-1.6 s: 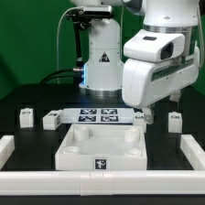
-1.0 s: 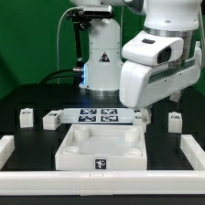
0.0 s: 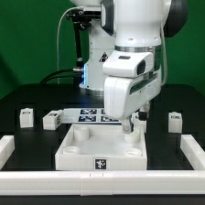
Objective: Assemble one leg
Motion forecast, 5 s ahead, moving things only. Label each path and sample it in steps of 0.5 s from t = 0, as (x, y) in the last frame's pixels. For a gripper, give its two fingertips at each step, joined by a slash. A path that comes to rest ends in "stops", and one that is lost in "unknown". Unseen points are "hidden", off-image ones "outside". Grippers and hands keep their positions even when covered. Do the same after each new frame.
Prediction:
white square tabletop: (104, 147) (104, 147) (104, 147) (104, 147) (102, 147) (100, 147) (104, 148) (115, 150) (131, 152) (142, 153) (146, 154)
gripper: (132, 130)/(145, 120) (126, 135)/(136, 124) (115, 137)/(119, 125) (107, 140)/(111, 127) (108, 139)/(110, 131) (109, 135)/(109, 134) (110, 136)/(110, 134) (124, 137)/(124, 136) (130, 138)/(130, 137) (141, 141)/(140, 140) (142, 144)/(139, 137)

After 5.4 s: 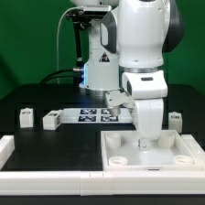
gripper: (144, 147)/(137, 134) (143, 147)/(137, 133) (142, 123)/(142, 113) (138, 124)/(146, 114) (136, 119)/(160, 114) (154, 116)/(182, 114) (157, 116)/(184, 114) (155, 109)/(182, 109) (162, 109)/(189, 109) (163, 117)/(190, 117) (163, 120)/(189, 120)

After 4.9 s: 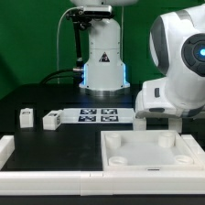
white table leg with tags: (175, 122) (176, 122) (176, 122) (175, 105) (177, 100) (179, 98) (182, 95) (181, 100) (186, 109) (184, 111) (183, 122)
gripper: (163, 120)/(189, 120) (169, 120)/(182, 120) (170, 120)/(181, 120) (169, 102)/(181, 102) (171, 99)/(184, 99) (172, 98)/(185, 97) (175, 94)/(188, 93) (174, 97)/(187, 95) (176, 110)/(191, 108) (175, 111)/(190, 109) (182, 127)/(197, 125)

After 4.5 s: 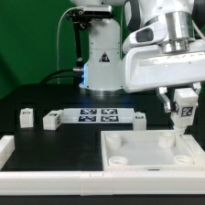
white square tabletop: (147, 154) (146, 153) (144, 152) stops
white table leg with tags: (184, 111) (183, 122) (182, 134) (181, 139) (179, 139) (178, 140) (178, 140) (178, 140) (179, 140) stops
gripper: (175, 111)/(190, 109) (182, 127)/(197, 125) (174, 139)/(190, 136) (167, 142)/(183, 140) (163, 143)/(186, 140) (157, 144)/(192, 140) (157, 144)/(192, 140) (162, 139)/(198, 133) (163, 139)/(200, 131) (162, 138)/(200, 129) (172, 136)/(189, 132)

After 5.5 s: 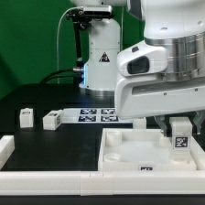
white square tabletop: (144, 152) (148, 153) (149, 153) stops
white table leg with tags: (181, 140) (184, 141) (185, 141) stops
gripper: (172, 136)/(190, 133) (176, 133)/(193, 137) (182, 132)/(191, 139) (179, 130)/(196, 141) (174, 131)/outside (172, 138)/outside (178, 139)/(202, 135) (178, 140)/(195, 137) (179, 138)/(196, 141) (185, 137)/(196, 143) (179, 134)/(203, 146)

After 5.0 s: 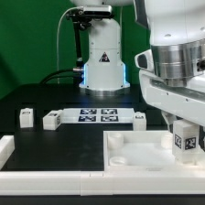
white table leg with tags: (186, 142) (186, 142) (186, 142) (185, 142) (181, 143) (183, 144) (185, 145) (188, 145) stops
gripper: (179, 134)/(203, 146) (172, 138)/outside (168, 144)/outside (167, 145)/(195, 137) (173, 143)/(189, 139) (171, 142)/(190, 142) (178, 140)/(192, 144) (180, 140)/(192, 145) (172, 139)/outside (169, 143)/outside (171, 145)/outside

